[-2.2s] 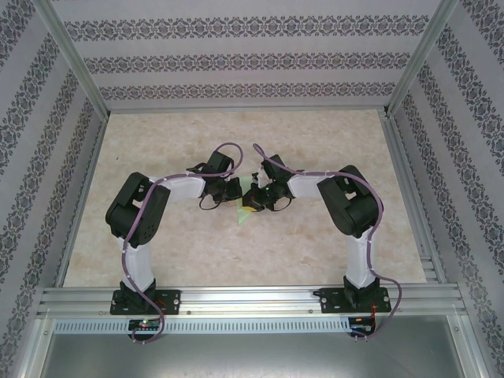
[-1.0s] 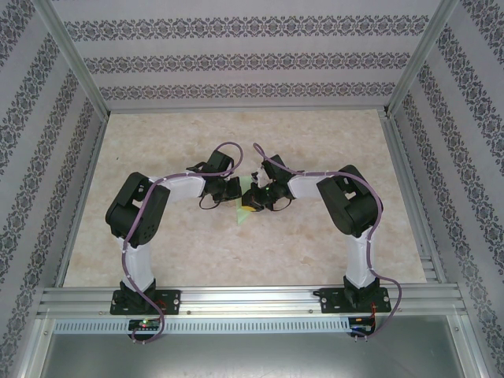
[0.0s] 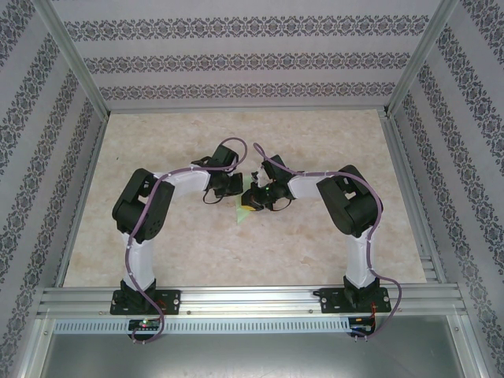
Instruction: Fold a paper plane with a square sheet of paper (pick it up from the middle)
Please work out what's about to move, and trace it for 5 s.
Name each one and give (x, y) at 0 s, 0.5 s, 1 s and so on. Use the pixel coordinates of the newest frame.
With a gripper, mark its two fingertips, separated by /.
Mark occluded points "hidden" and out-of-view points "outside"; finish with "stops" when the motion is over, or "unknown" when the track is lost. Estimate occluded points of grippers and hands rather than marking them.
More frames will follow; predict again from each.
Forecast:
robot's left gripper: (239, 191)/(239, 191) (239, 191)/(239, 191) (239, 192)/(239, 192) (222, 191)/(223, 190) (228, 201)/(229, 201) (244, 214)/(244, 214) (244, 218)/(244, 218) (242, 214)/(242, 214) (243, 217)/(244, 217) (244, 224)/(244, 224) (242, 218)/(242, 218)

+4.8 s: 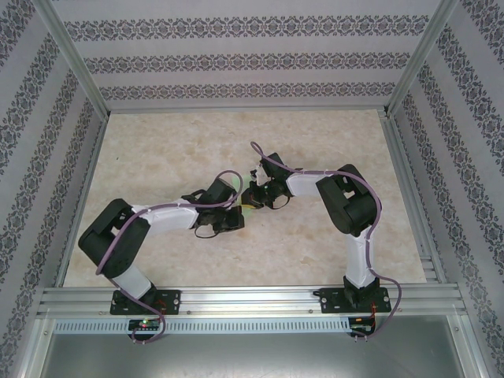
robot's right gripper: (241, 205)/(242, 205) (241, 205)/(242, 205) (241, 204)/(242, 205) (246, 196)/(249, 198) (247, 212)/(247, 212) (248, 210)/(248, 211) (264, 188)/(264, 189) (252, 195)/(253, 195) (248, 210)/(248, 210) stops

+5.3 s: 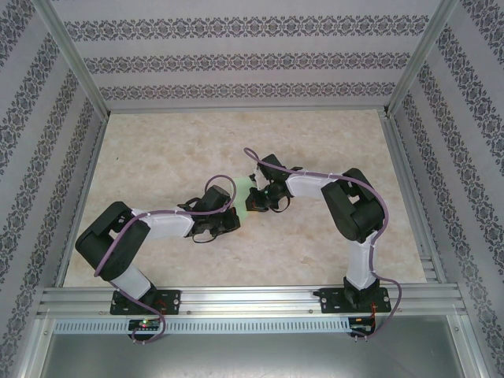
light green folded paper: (245, 196) (245, 196) (245, 196) (245, 197) (245, 198) (245, 198) (245, 198) (246, 197) (252, 188) (259, 187) (260, 200)
robot's left gripper: (237, 226)/(238, 226) (238, 226)/(238, 226) (237, 226)/(238, 226) (237, 226)/(238, 226) (239, 213)/(242, 212) (237, 211)/(237, 210) (236, 210)/(236, 210) (233, 210)/(234, 210) (226, 196)/(237, 193) (230, 190)/(245, 191) (240, 200)/(252, 209)
robot's right gripper: (247, 210)/(248, 210) (240, 214)/(241, 214) (243, 215)/(243, 215) (259, 196)/(260, 196) (261, 184)/(269, 187) (254, 198)/(261, 202) (249, 199)/(256, 202) (248, 203)/(250, 204) (254, 184)/(254, 184) (259, 185)/(259, 185) (261, 192)/(261, 192)

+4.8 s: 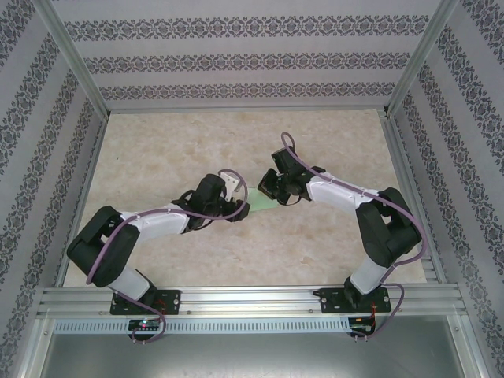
robot's left gripper: (234, 200)/(247, 206) (245, 201)/(254, 211) (248, 203)/(252, 208) (251, 208)/(251, 208) (251, 211)/(251, 211) (252, 213)/(252, 214) (252, 216)/(253, 216) (252, 216)/(253, 216) (251, 216)/(252, 216) (249, 215)/(255, 215) (243, 210)/(250, 209)
robot's right gripper: (260, 191)/(260, 191) (259, 194)/(259, 194) (260, 195)/(260, 196) (261, 187)/(270, 196) (263, 197)/(272, 201) (258, 199)/(266, 203) stops

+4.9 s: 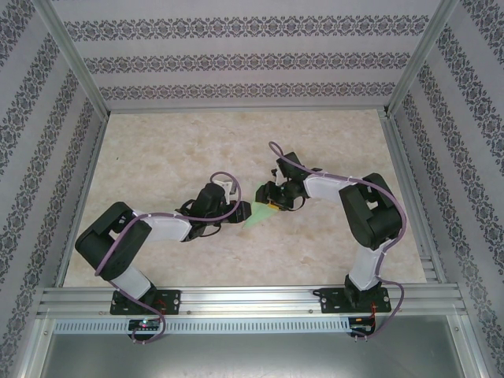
robot's left gripper: (243, 209)/(250, 209) (252, 211)/(255, 211) (252, 215)/(254, 215) (251, 217)/(254, 216) (248, 211)/(251, 210) (248, 209)/(251, 209) (252, 211)/(255, 210) (252, 212)/(254, 211) (250, 215)/(253, 214) (250, 219)/(252, 219) (248, 221)/(250, 221)

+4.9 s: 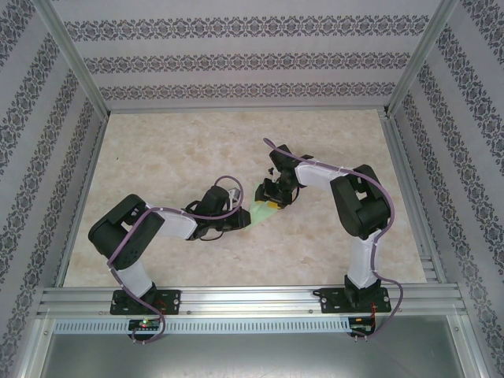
robot's left gripper: (249, 221)/(251, 220) (247, 222)/(249, 222) (252, 214)/(254, 214) (255, 211)/(256, 211) (254, 214)/(254, 214) (254, 214)/(254, 214) (249, 221)/(250, 221) (248, 220)/(249, 220) (255, 210)/(256, 210) stops

